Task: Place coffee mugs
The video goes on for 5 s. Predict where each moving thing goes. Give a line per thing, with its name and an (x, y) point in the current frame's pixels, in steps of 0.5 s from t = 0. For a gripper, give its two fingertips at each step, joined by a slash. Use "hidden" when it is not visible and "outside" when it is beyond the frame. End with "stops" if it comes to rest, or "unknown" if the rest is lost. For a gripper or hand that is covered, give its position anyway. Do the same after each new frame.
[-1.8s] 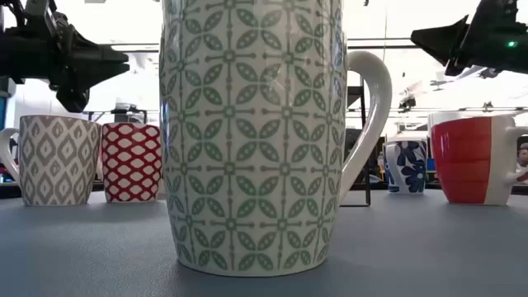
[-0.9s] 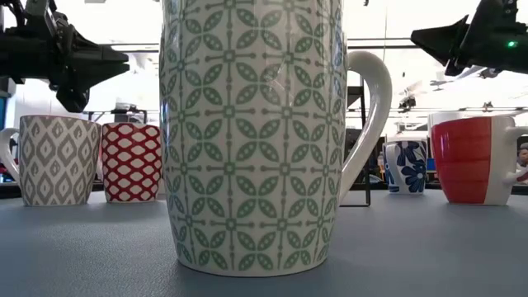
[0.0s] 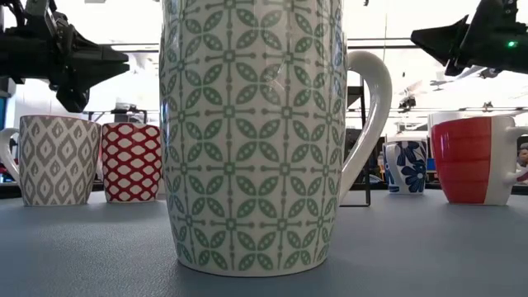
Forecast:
blue floral mug: (405, 166) (405, 166) (405, 166) (405, 166) (405, 166) (405, 166) (405, 166) (405, 166) (405, 166) (405, 166) (397, 153)
robot's right gripper: (409, 54)/(409, 56) (409, 55)/(409, 55) (410, 53)/(409, 57) (411, 50)/(409, 56) (409, 53)/(407, 59) (397, 72)/(400, 82) (402, 102)/(412, 109) (392, 120)/(405, 122) (377, 143)/(391, 144) (382, 166)/(389, 166) (381, 145)/(381, 145)

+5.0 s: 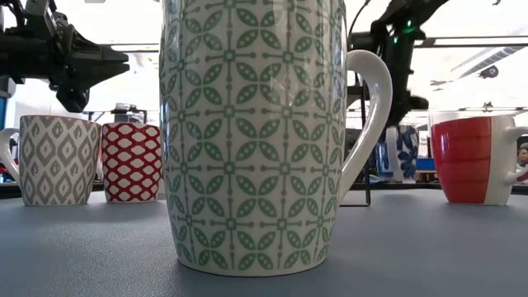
robot's right gripper: (381, 145)/(381, 145) (343, 81)/(343, 81) (319, 79)/(319, 79) (305, 94)/(305, 94) (295, 89)/(296, 89) (299, 73)/(304, 76) (298, 87)/(303, 88) (297, 92)/(299, 93) (293, 91)/(295, 91) (284, 87)/(286, 87) (298, 69)/(301, 70)

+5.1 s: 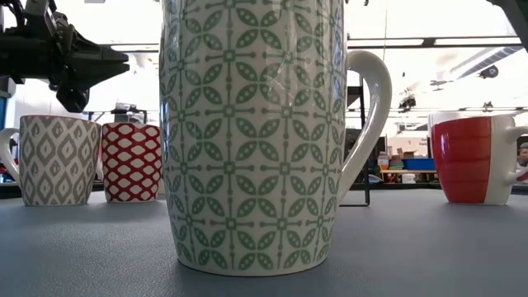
red and white mug: (478, 160) (478, 160) (481, 157) (483, 155) (485, 152) (428, 98) (366, 62) (335, 62) hidden hidden hidden
robot's right gripper: (309, 66)/(312, 68) (352, 17)/(357, 26) (445, 72)/(450, 79) (468, 145)/(475, 148) (476, 141)/(476, 141) (410, 72)/(411, 72) (359, 46)/(359, 46) (328, 58)/(328, 58) (316, 80)/(316, 80) (314, 79)/(314, 79) (311, 73)/(312, 75)

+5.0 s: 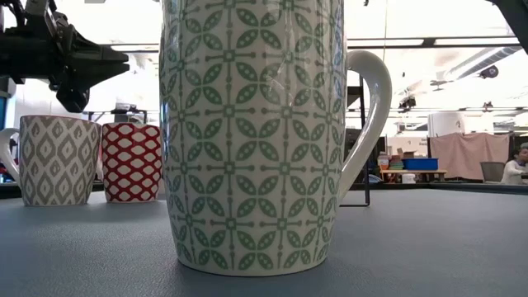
robot's right gripper: (311, 73)/(312, 75) (298, 47)/(299, 50) (297, 72)/(299, 74) (297, 75)/(299, 77) (318, 36)/(320, 41) outside outside outside outside outside outside

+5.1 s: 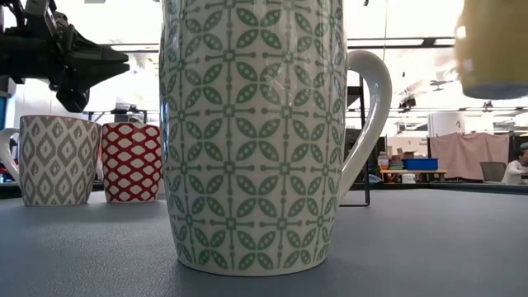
yellow mug: (504, 38) (422, 34) (369, 46) (335, 55) (326, 63) (320, 68) hidden hidden hidden hidden hidden
robot's right gripper: (516, 7)/(516, 7) (411, 20)/(411, 20) (348, 35)/(348, 36) (330, 66)/(330, 66) (325, 66)/(325, 66) (320, 60)/(321, 64) (308, 26)/(309, 31) (305, 40)/(306, 44) (303, 55)/(304, 58) (304, 57)/(305, 60) (312, 12)/(313, 19)

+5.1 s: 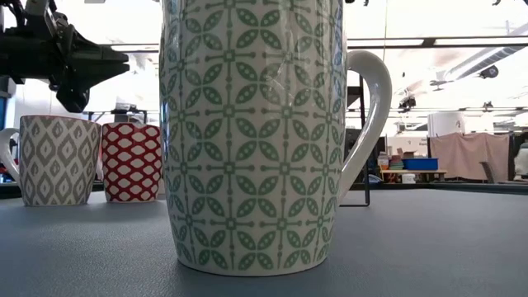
green leaf-patterned mug: (264, 129) (264, 129) (264, 129) (266, 128) (280, 115) (311, 73) (404, 15) (355, 0) (345, 2) (338, 21) (339, 34)
robot's right gripper: (316, 3)/(316, 11) outside/(326, 2) (292, 10)/(305, 36) (272, 65)/(289, 91) (277, 116)/(286, 128) (290, 94)/(291, 95) (386, 19)/(386, 20) (367, 2)/(367, 2) (354, 15)/(354, 15) (344, 36)/(344, 36) (345, 49)/(345, 49)

